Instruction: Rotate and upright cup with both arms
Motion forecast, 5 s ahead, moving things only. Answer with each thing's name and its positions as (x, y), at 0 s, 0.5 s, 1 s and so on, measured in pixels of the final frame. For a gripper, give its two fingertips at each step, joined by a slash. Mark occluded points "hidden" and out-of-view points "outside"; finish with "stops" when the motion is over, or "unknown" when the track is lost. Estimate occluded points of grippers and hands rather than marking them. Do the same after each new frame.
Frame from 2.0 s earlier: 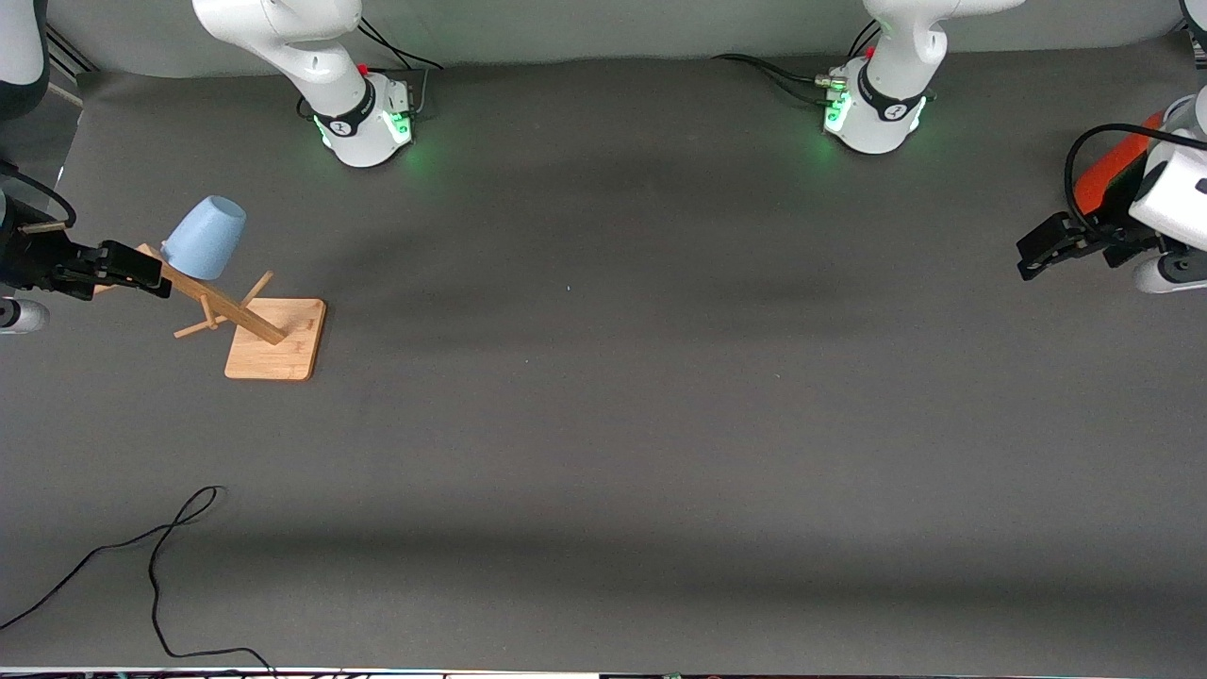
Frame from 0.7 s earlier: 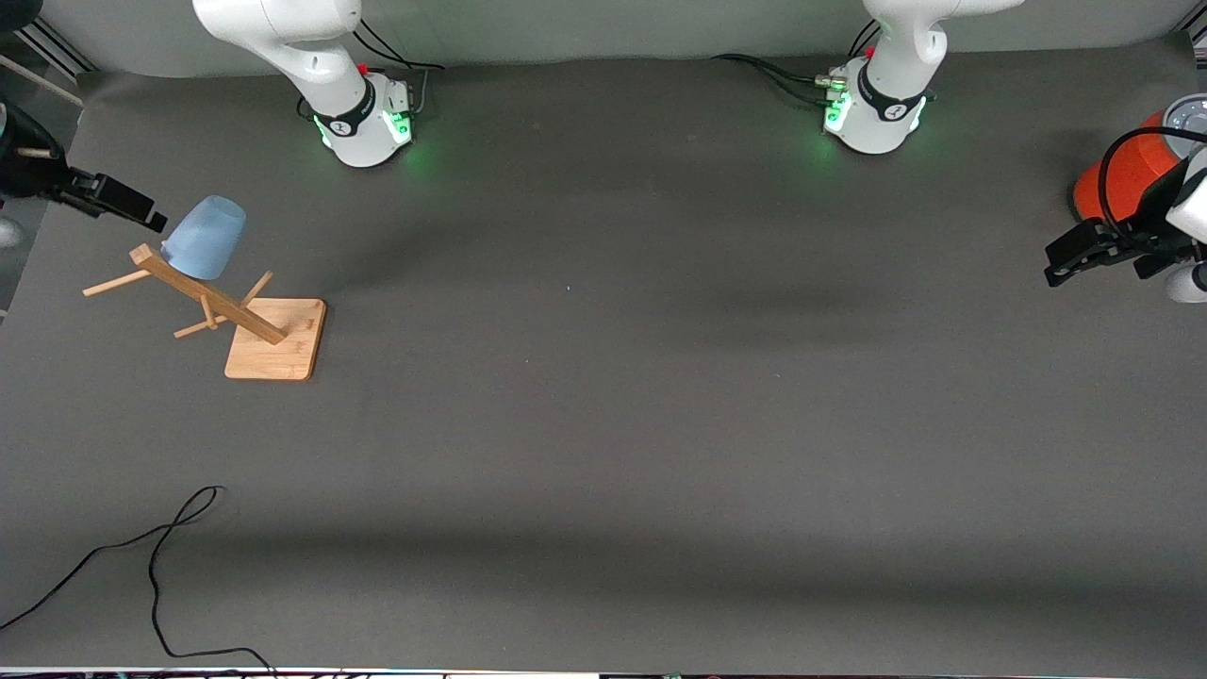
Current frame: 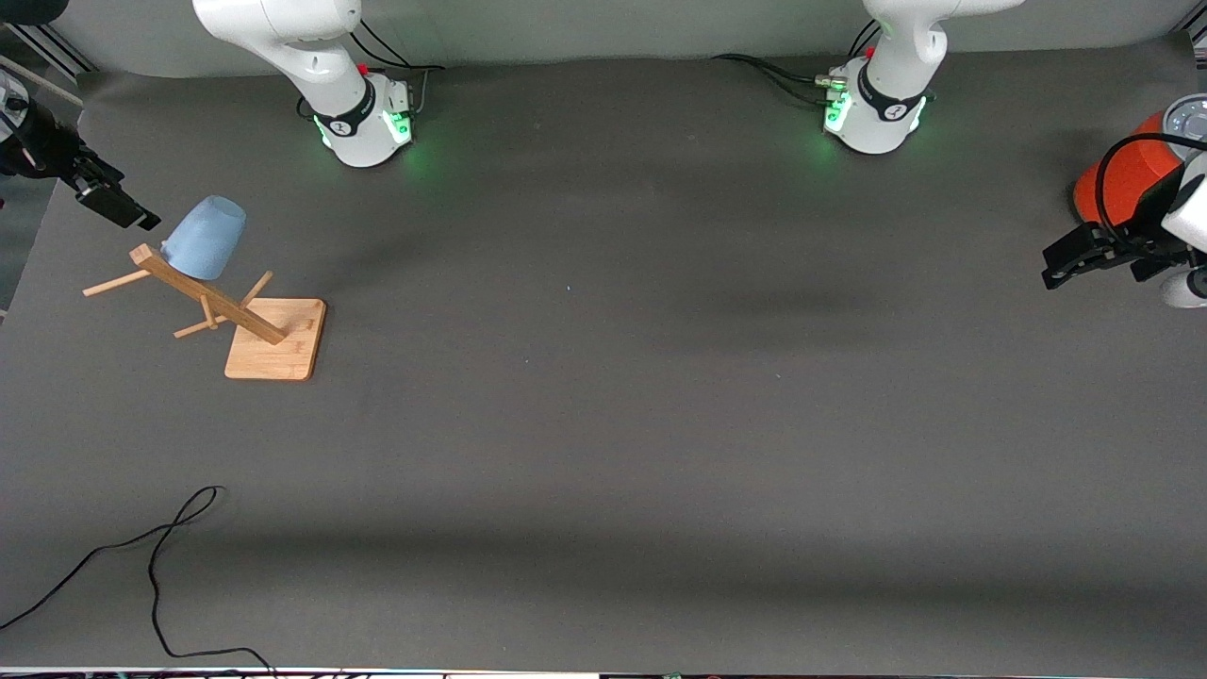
light blue cup: (204, 238) (204, 238) (204, 238) (211, 226) (219, 212) (239, 195) (344, 158) (510, 197) (639, 263) (664, 294) (666, 296)
robot's right gripper: (121, 183)/(154, 224) (163, 208)/(195, 247) (184, 225)/(215, 263) (192, 234)/(218, 265) (193, 232)/(219, 263) (219, 196)/(244, 230) (328, 153)/(351, 192) (501, 192)/(517, 236) (621, 247)/(628, 288) (646, 279)/(647, 316) (648, 281)/(649, 316)

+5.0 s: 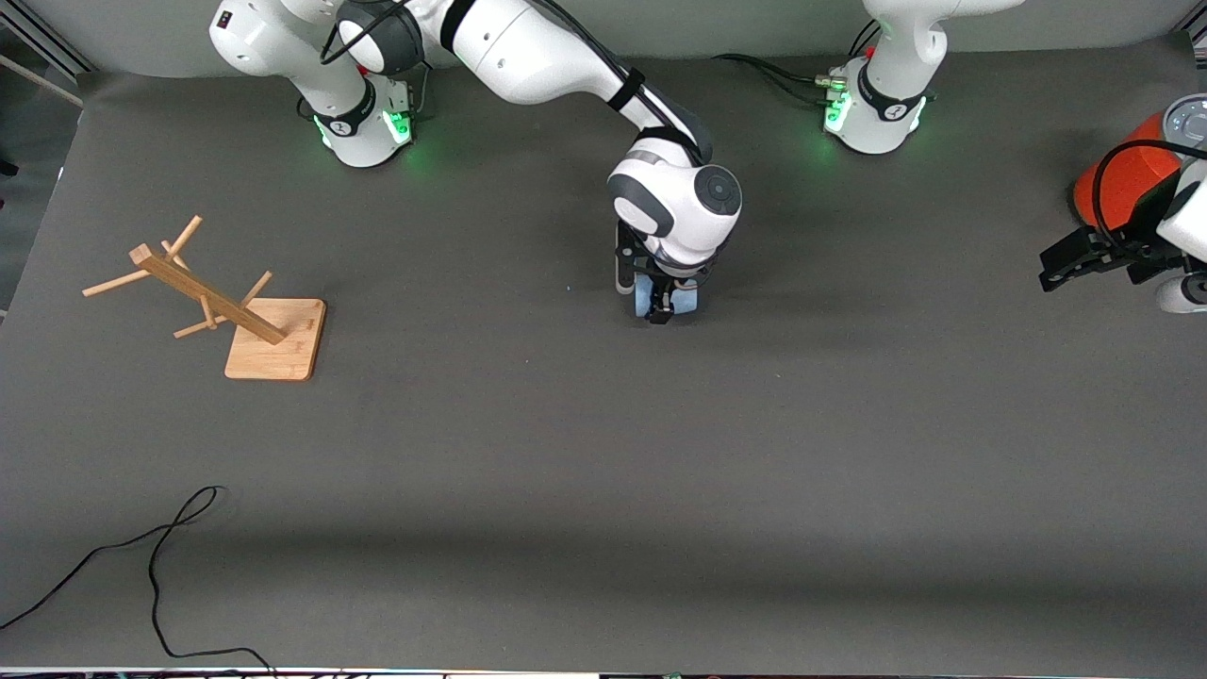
robot's left gripper: (1047, 284)/(1129, 277) (1046, 285)/(1128, 278) (1046, 285)/(1127, 278) (1044, 285)/(1127, 278) (1009, 287)/(1091, 285) (851, 314)/(928, 307) (696, 325)/(760, 321) (619, 327)/(672, 327) (619, 307)/(660, 314) (637, 300)/(667, 316) (664, 312)/(669, 317)
robot's right gripper: (648, 281)/(649, 316) (647, 279)/(648, 322) (655, 262)/(655, 308) (582, 215)/(594, 272) (376, 235)/(415, 293) (176, 259)/(228, 300) (112, 285)/(176, 300) (86, 305)/(156, 308) stops

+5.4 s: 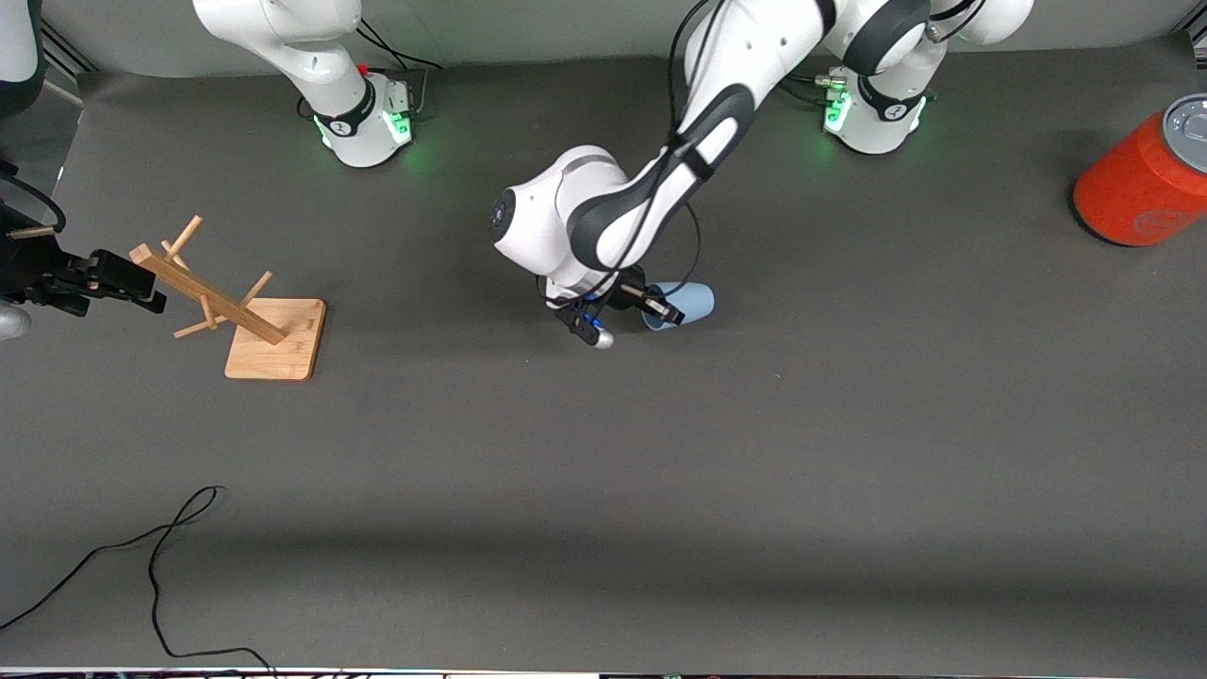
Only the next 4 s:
light blue cup: (679, 306) (732, 313) (736, 330) (694, 357) (675, 370) stops
robot's left gripper: (677, 316)/(680, 318) (744, 318)/(749, 319) (777, 329)/(783, 329) (707, 365)/(712, 364) (690, 375)/(694, 375) (680, 379)/(715, 372) (717, 370)/(779, 358) (905, 356)/(980, 347) (1044, 297)/(1126, 289)

